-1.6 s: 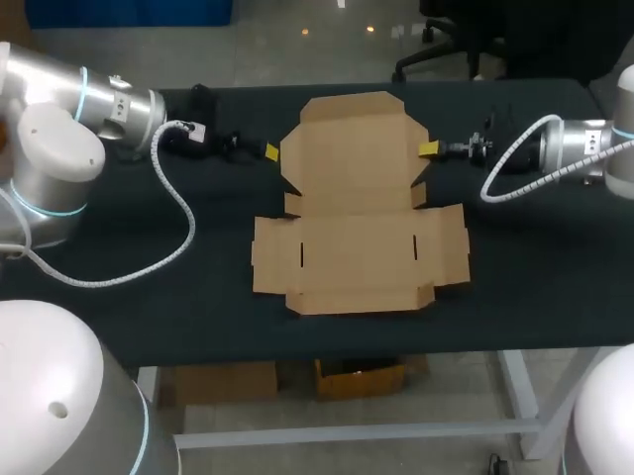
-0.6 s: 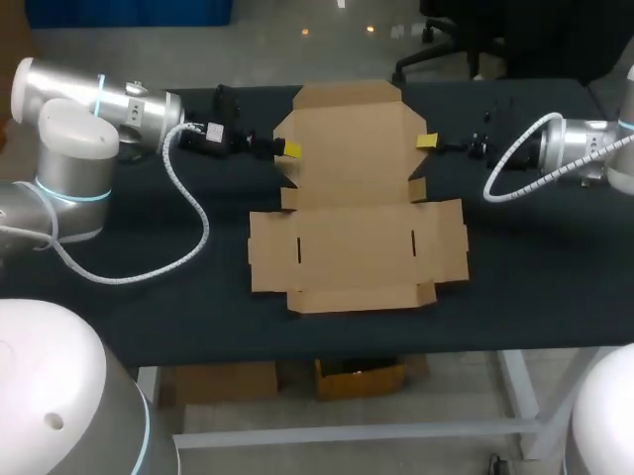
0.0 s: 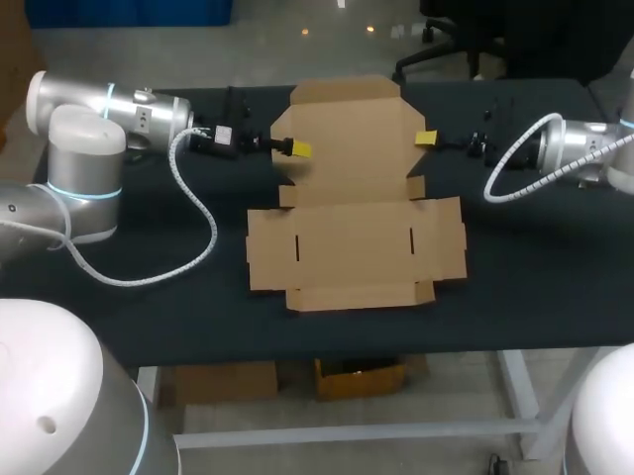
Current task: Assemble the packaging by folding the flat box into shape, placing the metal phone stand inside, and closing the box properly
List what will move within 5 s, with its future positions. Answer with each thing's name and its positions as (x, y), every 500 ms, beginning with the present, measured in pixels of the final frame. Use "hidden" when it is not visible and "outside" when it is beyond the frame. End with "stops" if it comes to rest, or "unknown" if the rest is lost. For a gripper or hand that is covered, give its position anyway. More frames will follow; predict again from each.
brown cardboard box: (354, 201) (353, 199) (352, 198) (352, 197) (353, 196) (354, 195) (354, 194) (354, 193) (353, 183) (353, 167) (357, 158)
robot's left gripper: (297, 150) (304, 148) (311, 147) (316, 145) (316, 145) (316, 144) (316, 144) (316, 143) (314, 137) (316, 121) (321, 111)
robot's right gripper: (424, 140) (424, 138) (422, 137) (422, 136) (424, 136) (425, 136) (425, 135) (425, 136) (441, 139) (466, 149) (483, 167)

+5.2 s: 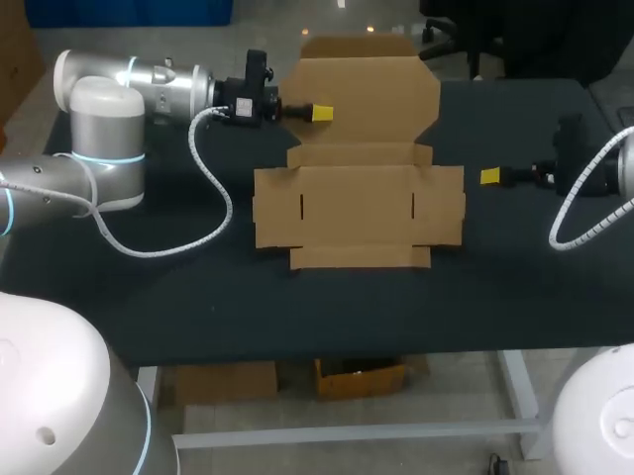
brown cardboard box: (360, 155) (360, 155) (363, 153) (366, 148) (368, 144) (370, 145) (372, 146) (373, 149) (373, 151) stops
robot's left gripper: (324, 110) (326, 109) (327, 109) (332, 103) (334, 99) (333, 101) (337, 100) (337, 106) (337, 114) (338, 121) (336, 125)
robot's right gripper: (490, 176) (493, 212) (501, 228) (506, 235) (507, 236) (489, 243) (477, 247) (468, 251) (460, 253) (455, 254) (450, 257)

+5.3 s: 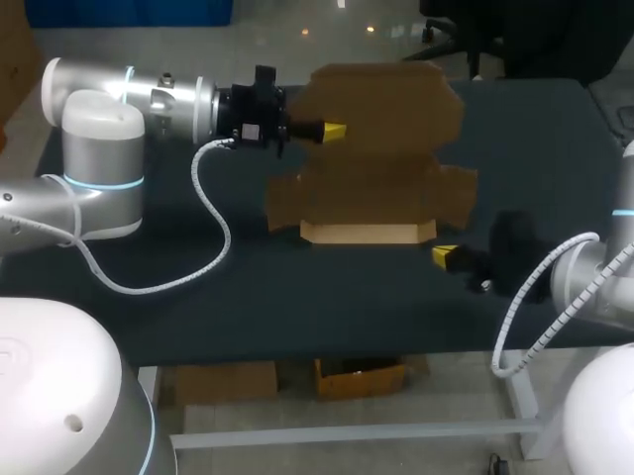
robot's right gripper: (444, 254) (433, 252) (422, 250) (417, 249) (400, 245) (385, 242) (376, 240) (371, 238) (370, 238) (370, 241) (369, 236)

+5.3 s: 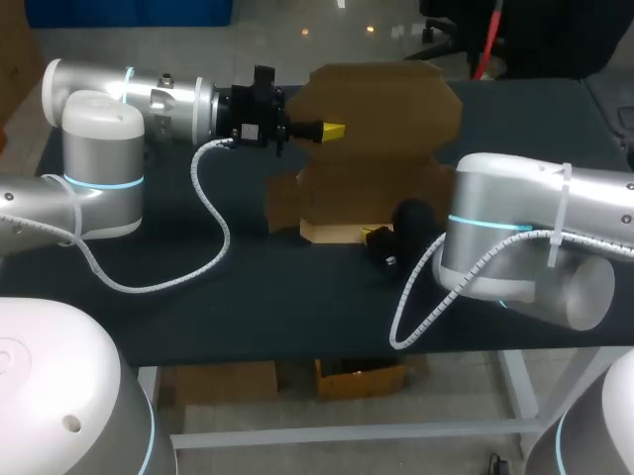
brown cardboard box: (371, 155) (371, 155) (371, 155) (372, 157) (372, 159) (371, 164) (372, 167) (372, 170) stops
robot's left gripper: (335, 126) (335, 126) (335, 126) (335, 126) (335, 132) (334, 142) (335, 149) (336, 154) (336, 159) stops

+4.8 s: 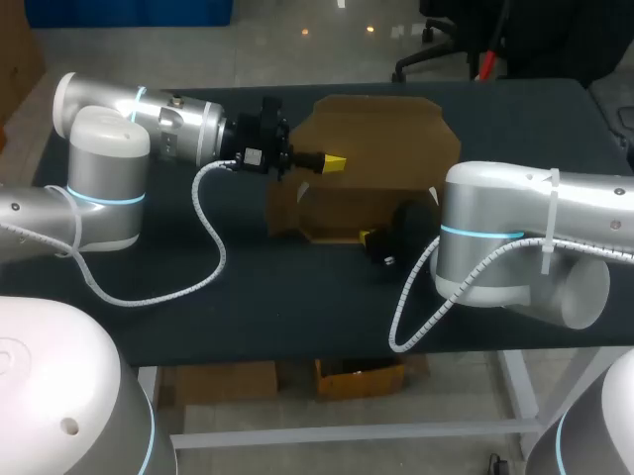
robot's right gripper: (369, 235) (369, 235) (370, 237) (381, 247) (399, 260) (431, 265) (465, 263) (490, 255) (503, 244) (510, 233) (500, 220)

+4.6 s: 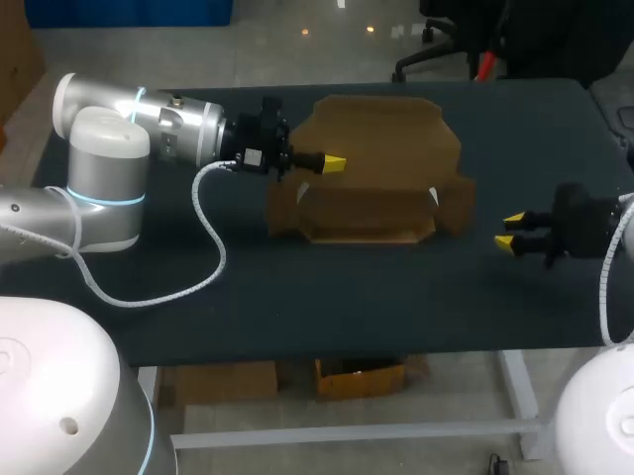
robot's right gripper: (509, 231) (497, 217) (482, 205) (468, 199) (465, 202) (463, 205) (461, 207) (461, 209) (462, 210) (461, 211) (459, 214)

